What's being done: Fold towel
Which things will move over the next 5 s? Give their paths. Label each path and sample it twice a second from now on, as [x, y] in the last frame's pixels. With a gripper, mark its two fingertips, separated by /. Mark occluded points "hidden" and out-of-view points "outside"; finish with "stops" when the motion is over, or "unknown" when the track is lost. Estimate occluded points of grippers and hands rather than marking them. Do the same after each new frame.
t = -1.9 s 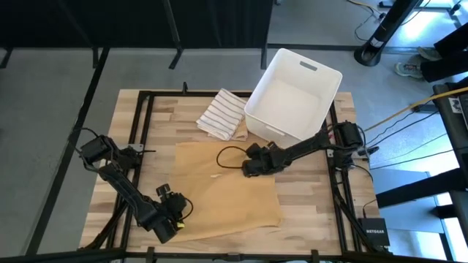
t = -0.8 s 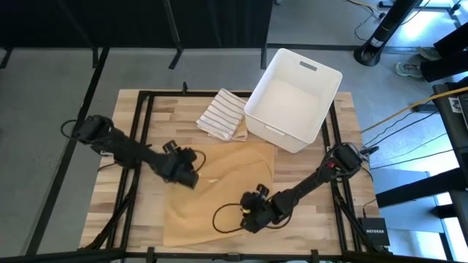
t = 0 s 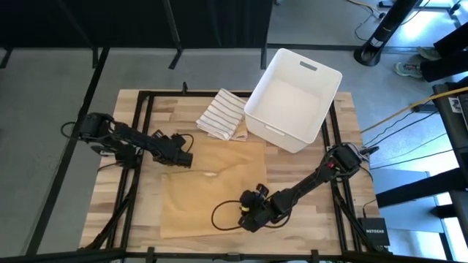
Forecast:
robot's left gripper: [169, 141]/[174, 146] [182, 156]/[186, 164] [171, 180]/[175, 188] [166, 183]/[171, 190] [171, 194]/[175, 201] [170, 195]/[173, 203] [170, 195]/[173, 203] [170, 195]/[174, 202] [168, 189]/[172, 196] [160, 176]/[165, 182] [158, 172]/[164, 178]
robot's right gripper: [241, 209]/[245, 201] [249, 206]/[252, 197] [255, 175]/[259, 167] [256, 164]/[261, 157] [260, 156]/[266, 151] [257, 159]/[262, 153] [256, 164]/[261, 158] [252, 164]/[254, 161] [257, 174]/[257, 174] [253, 186]/[253, 186] [253, 186]/[253, 186]

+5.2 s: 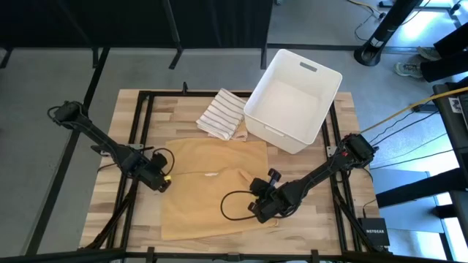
yellow towel: [216, 189] [216, 189] [216, 189] [216, 190] [216, 193] [216, 198] [216, 205] [216, 201] [217, 194] [217, 188] [218, 185]
robot's left gripper: [161, 175]/[166, 180] [164, 182]/[167, 186] [170, 179]/[170, 179] [172, 188]/[172, 188] [163, 229]/[163, 229] outside outside outside [172, 204]/[172, 204] [162, 171]/[162, 171] [161, 168]/[161, 168]
robot's right gripper: [253, 186]/[253, 186] [253, 186]/[253, 186] [254, 184]/[254, 184] [262, 187]/[262, 187] [265, 227]/[265, 227] outside outside outside [268, 189]/[268, 189] [268, 154]/[268, 154] [268, 146]/[268, 146]

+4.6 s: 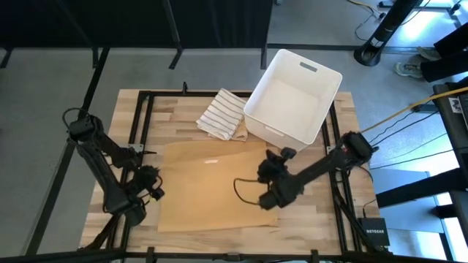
robot's left gripper: [159, 170]/[159, 170] [163, 168]/[163, 168] [162, 155]/[162, 155] [165, 154]/[166, 156] [171, 165]/[176, 172] [180, 198]/[182, 207] [180, 198]/[182, 206] [181, 198]/[183, 207] [176, 195]/[179, 203] [176, 198]/[179, 207] [177, 207]/[179, 216]
robot's right gripper: [268, 150]/[268, 150] [270, 145]/[270, 145] [269, 139]/[269, 139] [266, 141]/[267, 139] [259, 153]/[263, 146] [259, 203]/[260, 195] [274, 224]/[278, 217] [269, 215]/[271, 211] [284, 209]/[284, 209] [287, 227]/[288, 220] [257, 206]/[260, 198]

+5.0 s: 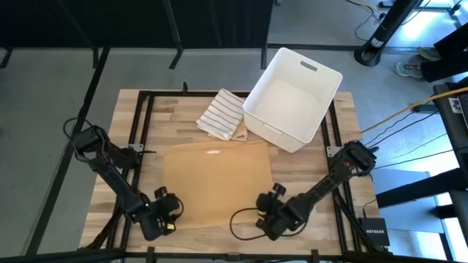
yellow towel: [217, 185] [217, 195] [217, 205] [216, 209] stops
robot's left gripper: [177, 207]/[179, 216] [175, 229]/[175, 238] [174, 174]/[178, 182] [174, 165]/[178, 172] [173, 173]/[176, 180] [174, 173]/[177, 180] [172, 175]/[174, 182] [164, 174]/[167, 181] [171, 180]/[172, 182] stops
robot's right gripper: [257, 206]/[260, 198] [266, 242]/[267, 234] [252, 199]/[255, 192] [251, 193]/[254, 186] [251, 193]/[254, 187] [251, 193]/[254, 187] [250, 194]/[253, 187] [250, 194]/[253, 188] [254, 190]/[257, 184] [264, 171]/[267, 166] [266, 171]/[268, 168]

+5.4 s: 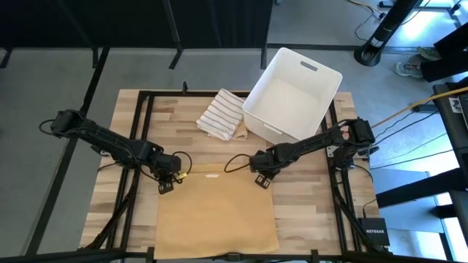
robot's right gripper: [267, 174]/[269, 171] [263, 174]/[263, 174] [268, 176]/[271, 171] [265, 179]/[267, 172] [257, 195]/[258, 189] [273, 175]/[277, 170] [265, 170]/[271, 165] [264, 173]/[269, 168] [262, 175]/[266, 170] [255, 179]/[257, 175] [254, 182]/[256, 177]

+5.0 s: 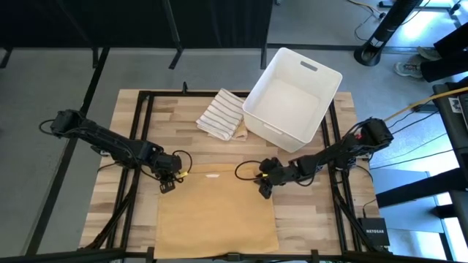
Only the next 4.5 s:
yellow towel: [216, 211] [216, 211] [214, 207] [214, 202] [214, 197] [214, 197] [214, 197] [215, 198] [217, 200] [219, 202]
robot's left gripper: [173, 181]/[173, 181] [173, 180]/[173, 180] [165, 171]/[165, 171] [165, 164]/[165, 164] [166, 162]/[166, 164] [175, 172]/[178, 178] [180, 186]/[182, 192] [180, 187]/[182, 193] [193, 197]/[192, 203] [205, 211]/[200, 222]
robot's right gripper: [254, 182]/[256, 177] [255, 178]/[255, 178] [256, 171]/[256, 170] [260, 161]/[260, 161] [259, 159]/[262, 156] [254, 173]/[257, 166] [255, 187]/[257, 179] [255, 191]/[257, 183] [247, 194]/[248, 186] [231, 199]/[231, 189]

